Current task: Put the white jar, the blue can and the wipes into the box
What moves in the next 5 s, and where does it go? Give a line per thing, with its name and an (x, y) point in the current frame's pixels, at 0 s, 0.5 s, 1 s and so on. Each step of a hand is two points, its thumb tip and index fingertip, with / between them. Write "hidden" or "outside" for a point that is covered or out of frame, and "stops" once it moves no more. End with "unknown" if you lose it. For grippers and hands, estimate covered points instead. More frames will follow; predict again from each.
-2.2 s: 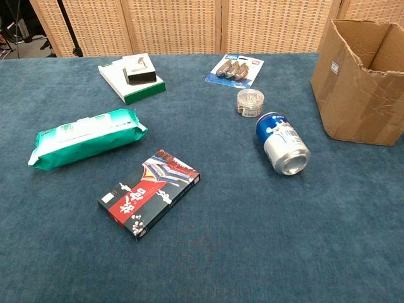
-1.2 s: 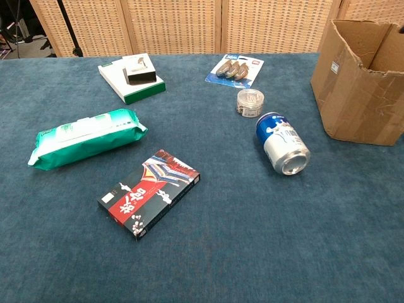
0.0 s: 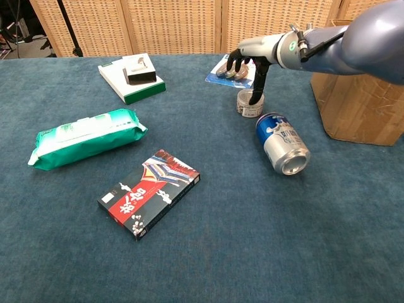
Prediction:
small clear white jar: (250, 103) (252, 105) (235, 83) (273, 3) (366, 6) (383, 28) hidden hidden hidden hidden hidden
right robot hand: (251, 104)/(228, 69) (249, 118)/(238, 100) (230, 96)/(220, 76) (272, 14)/(258, 0) (364, 13)/(351, 5) (377, 44)/(361, 19) (377, 28)/(344, 0) (373, 55)/(328, 0) (343, 117)/(261, 99) (309, 125)/(247, 128) (307, 138)/(247, 145)

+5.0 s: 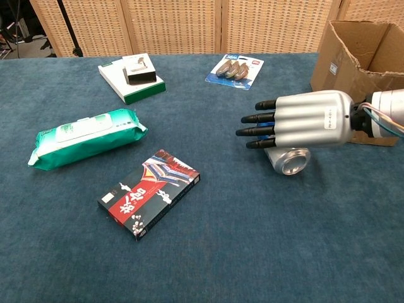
blue and silver can: (283, 143) (297, 146) (280, 122) hidden (381, 23) (374, 57) (364, 59) stops
left robot hand: outside outside outside outside outside outside outside outside outside (44, 141)/(66, 78) (96, 156)/(110, 103)
right robot hand: (307, 138)/(247, 145) (315, 142)/(266, 146) (307, 124)/(247, 120) outside (401, 30)/(348, 25) (400, 30)/(330, 23) outside outside outside outside outside

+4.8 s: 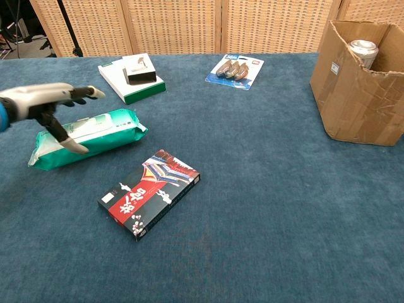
green pack of wipes: (88, 139) (89, 128) (138, 98) (225, 105) (265, 172) (280, 198) stops
left robot hand: (87, 151)/(104, 96) (102, 144)/(111, 94) (146, 115)/(164, 62) (227, 119)/(269, 51) (263, 156)/(326, 80) (205, 108)/(253, 37) (78, 39)/(95, 0) outside outside outside outside
right robot hand: outside outside outside outside outside outside outside (395, 115)/(357, 95) (352, 172)/(282, 191) (320, 179)/(253, 211) (313, 176)/(253, 206)

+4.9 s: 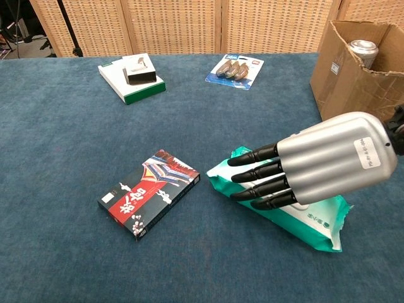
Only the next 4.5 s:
green pack of wipes: (280, 198) (285, 196) (279, 199) (283, 86) (337, 14) (372, 0) (393, 19) (361, 45) (362, 52) (362, 52)
right robot hand: (314, 175)/(251, 205) (311, 179)/(261, 211) (310, 182)/(259, 214) (317, 77)/(263, 93) outside outside (403, 9)/(371, 12) (403, 0)/(341, 4) outside outside

